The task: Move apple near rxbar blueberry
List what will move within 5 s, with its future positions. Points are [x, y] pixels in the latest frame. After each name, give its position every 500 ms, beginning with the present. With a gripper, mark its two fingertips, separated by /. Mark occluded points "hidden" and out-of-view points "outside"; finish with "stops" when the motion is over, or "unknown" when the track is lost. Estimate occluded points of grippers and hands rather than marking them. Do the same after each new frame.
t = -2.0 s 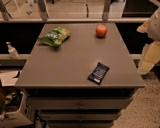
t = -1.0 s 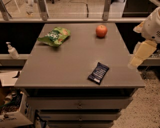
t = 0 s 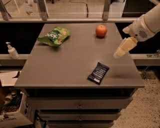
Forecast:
robot gripper: [116, 56]/[123, 30] [115, 56]/[124, 31] [115, 52]/[126, 29] [115, 45]/[129, 26] [116, 39]/[132, 23] [111, 40]/[127, 24] [105, 42]/[121, 26] [100, 43]/[115, 28] [97, 42]/[112, 26] [96, 39]/[110, 25] [96, 38]/[109, 25]

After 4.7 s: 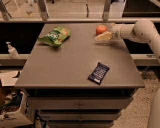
red apple: [102, 31] [102, 31] [102, 31] [103, 30] [104, 32] [104, 35] [104, 37] [104, 39] [104, 42] [105, 47] [107, 55]
robot gripper: [96, 39]/[110, 25] [96, 37]/[108, 26] [96, 36]/[105, 27] [98, 34]/[102, 28] [99, 37]/[104, 30] [100, 40]/[105, 33] [100, 42]/[104, 34] [100, 44]/[104, 36] [100, 48]/[105, 39] [101, 54]/[105, 44] [104, 62]/[108, 50]

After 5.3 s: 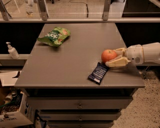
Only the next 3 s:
robot gripper: [106, 64]/[110, 52] [108, 66]/[111, 53] [109, 68]/[112, 53] [110, 70]/[113, 53] [111, 72]/[114, 52] [118, 71]/[120, 50] [126, 70]/[126, 47]

